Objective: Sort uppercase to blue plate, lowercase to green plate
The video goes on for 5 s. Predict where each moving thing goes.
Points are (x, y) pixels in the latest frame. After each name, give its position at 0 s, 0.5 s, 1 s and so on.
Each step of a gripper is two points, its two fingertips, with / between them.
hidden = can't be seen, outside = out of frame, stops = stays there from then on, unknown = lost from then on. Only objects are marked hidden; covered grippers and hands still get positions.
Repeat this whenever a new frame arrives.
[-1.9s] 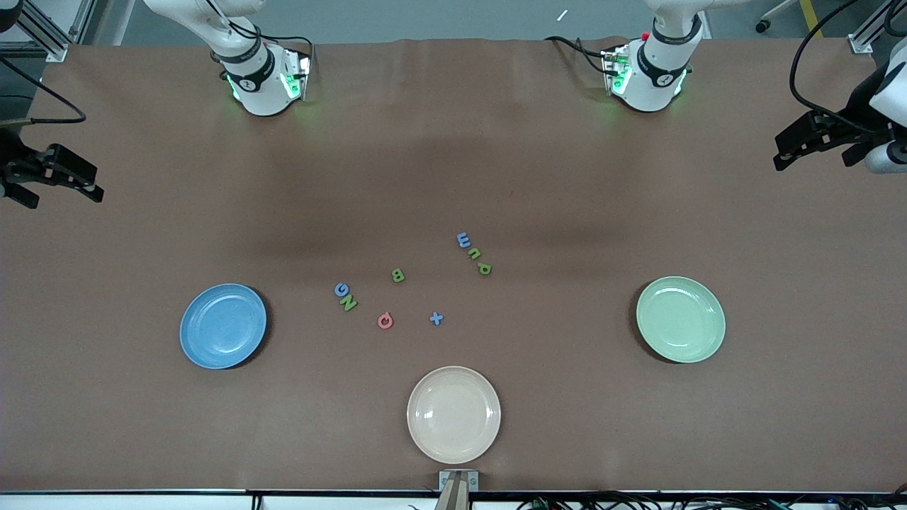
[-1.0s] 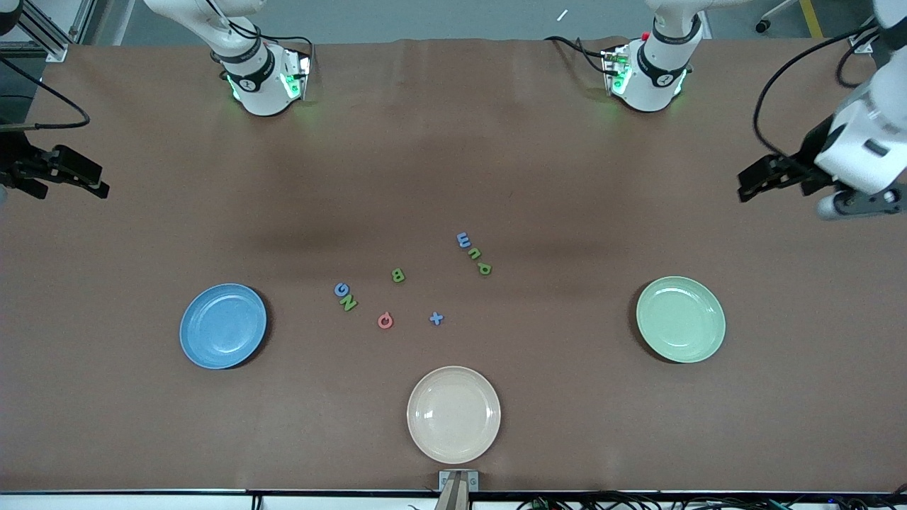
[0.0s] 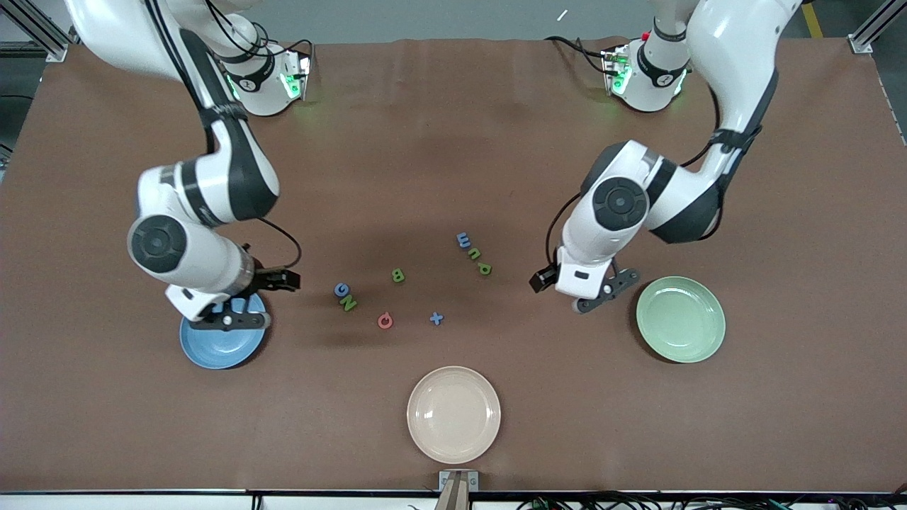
blue letter G: (342, 290) (342, 290) hidden hidden hidden hidden hidden hidden hidden (214, 337) (214, 337)
green letter p: (485, 268) (485, 268) hidden hidden hidden hidden hidden hidden hidden hidden (685, 320)
robot's left gripper: (542, 286)/(576, 266) (499, 283)/(523, 265) (482, 278)/(501, 260) (477, 276)/(493, 260) (478, 274)/(491, 261) (489, 285)/(498, 278) (557, 333)/(566, 325) (649, 345)/(659, 337) (675, 327)/(692, 315) (620, 318)/(655, 296) (522, 291)/(549, 274)
robot's right gripper: (247, 287)/(291, 286) (302, 304)/(339, 303) (323, 293)/(358, 291) (324, 291)/(356, 289) (332, 290)/(348, 289) (306, 294)/(319, 294) (225, 323)/(239, 320) (205, 341)/(225, 334) (248, 325)/(283, 324) (317, 313)/(345, 330) (337, 300)/(363, 318)

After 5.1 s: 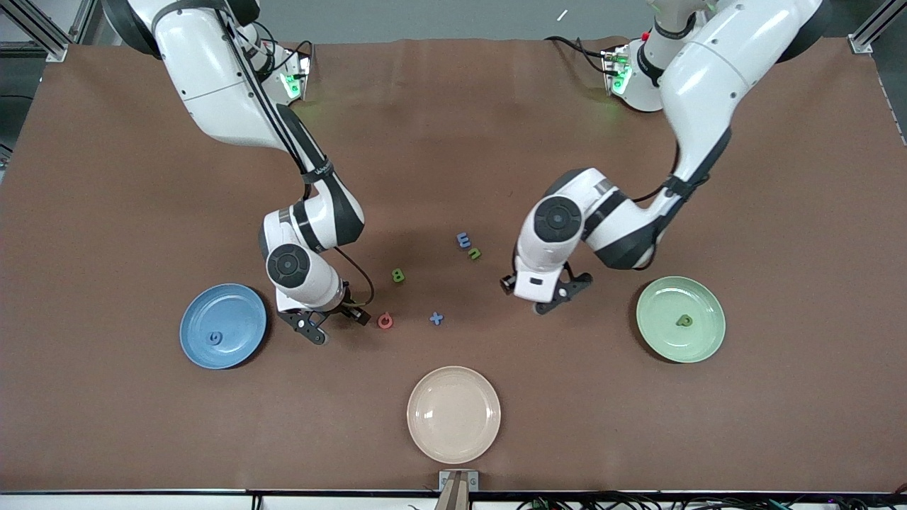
green letter N: (347, 302) (347, 302) (333, 306) (278, 317) hidden hidden (238, 336) stops
green letter u: (475, 254) hidden hidden hidden hidden hidden hidden hidden hidden (666, 323) (666, 323)
robot's left gripper: (513, 288)/(538, 272) (473, 268)/(493, 254) (467, 261)/(484, 249) (470, 257)/(478, 251) (502, 291)/(509, 284) (595, 338)/(604, 331) (668, 329)/(678, 323) (654, 320)/(680, 305) (553, 292)/(583, 271) (475, 256)/(494, 245) (456, 250)/(473, 241)
robot's right gripper: (336, 299)/(362, 317) (342, 301)/(357, 312) (331, 307)/(341, 313) (237, 327)/(250, 329) (219, 334)/(240, 333) (258, 328)/(292, 328) (344, 297)/(377, 298) (382, 274)/(413, 273) (378, 279)/(406, 277) (386, 277)/(413, 274) (391, 277)/(409, 275)

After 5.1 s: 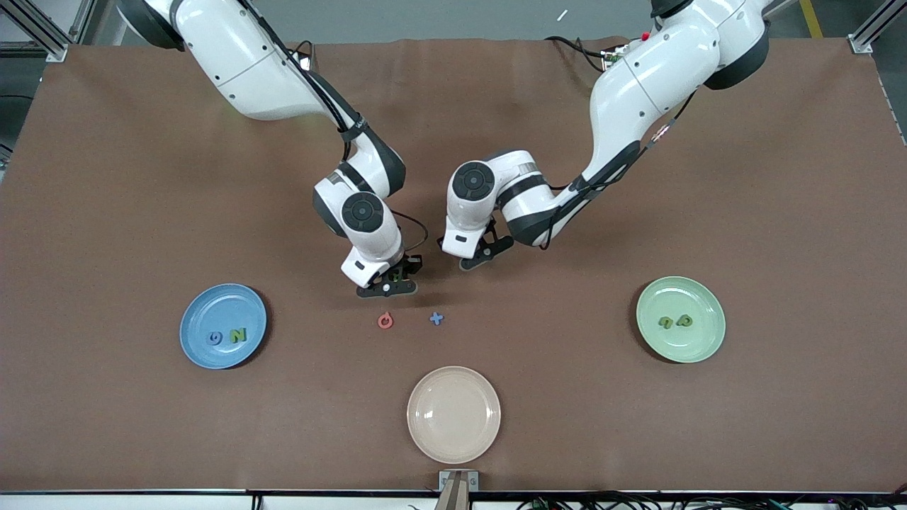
green letter B: (398, 275) hidden hidden hidden (225, 324) hidden hidden (228, 323) stops
robot's left gripper: (456, 249)/(473, 239) (458, 245)/(473, 237) (463, 248)/(471, 243) (510, 289)/(519, 283) (596, 321)/(605, 314) (664, 325)/(674, 319) (667, 319)/(693, 301) (602, 315)/(636, 295) (514, 314)/(539, 295) (451, 316)/(468, 296) (428, 320)/(441, 303)
robot's right gripper: (392, 278)/(407, 276) (378, 287)/(389, 286) (272, 323)/(284, 321) (218, 327)/(229, 323) (214, 323)/(233, 316) (235, 336)/(265, 327) (312, 323)/(343, 321) (356, 323)/(385, 325) (369, 323)/(398, 325) (378, 326)/(391, 327) (335, 340)/(350, 341)

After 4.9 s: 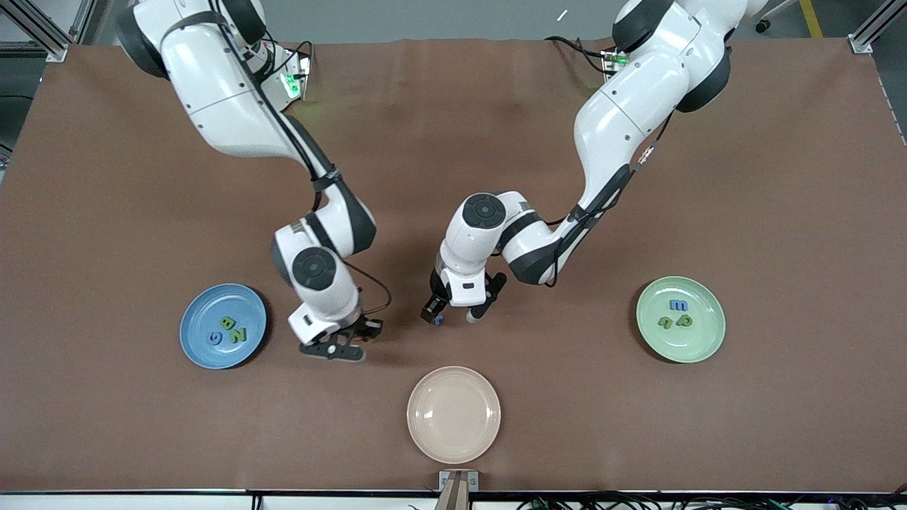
robot's left gripper: (429, 320)/(442, 302) (431, 323)/(444, 305) (430, 324)/(443, 308) (430, 327)/(442, 311) (431, 328)/(440, 316) (434, 325)/(435, 325) (437, 324)/(437, 324) (448, 323)/(448, 323) (452, 322)/(452, 322) (445, 325)/(453, 312) (443, 328)/(452, 307)
robot's right gripper: (352, 336)/(366, 338) (256, 344)/(272, 341) (199, 333)/(213, 326) (197, 323)/(217, 312) (172, 339)/(210, 320) (142, 340)/(185, 320) (107, 308)/(157, 292) (90, 245)/(148, 236) (52, 211)/(113, 206) (41, 208)/(104, 202) (49, 214)/(109, 209)

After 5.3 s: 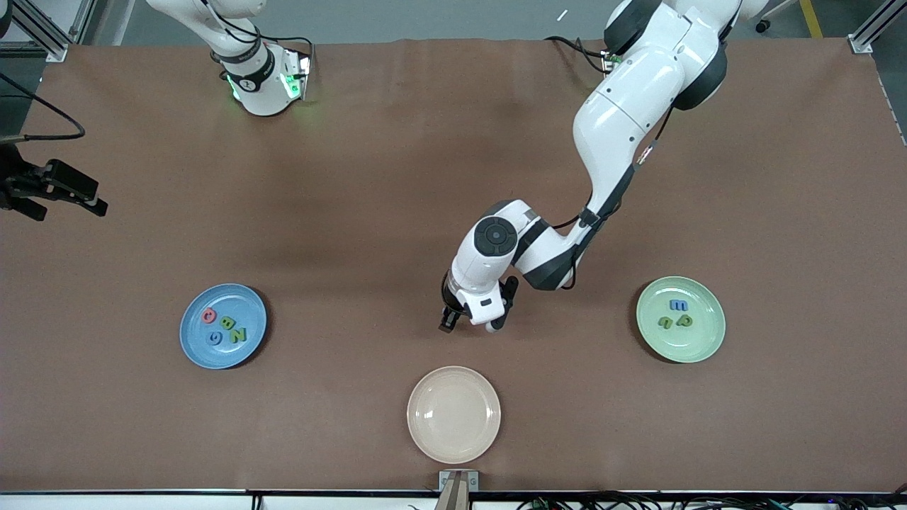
robot's left gripper: (444, 326)/(453, 305) (444, 323)/(451, 306) (459, 320)/(461, 317) (544, 331)/(546, 328) (646, 323)/(649, 320) (707, 317)/(713, 313) (682, 329)/(710, 310) (701, 321)/(745, 299) (780, 269)/(836, 247) (785, 224)/(849, 208) (783, 184)/(843, 175)
robot's right gripper: (48, 216)/(104, 211) (37, 215)/(95, 211) (35, 215)/(95, 212) (28, 214)/(89, 211) (21, 211)/(83, 206) (15, 210)/(78, 205) (5, 213)/(70, 208) (2, 215)/(68, 210) stops

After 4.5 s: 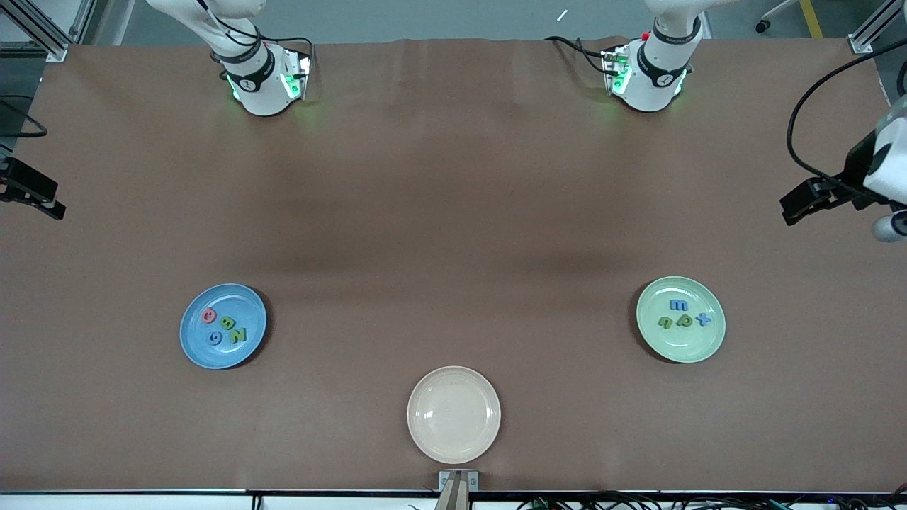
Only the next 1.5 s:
robot's left gripper: (787, 221)/(850, 206) (780, 183)/(839, 174) (757, 181)/(815, 174) (769, 180)/(828, 173)

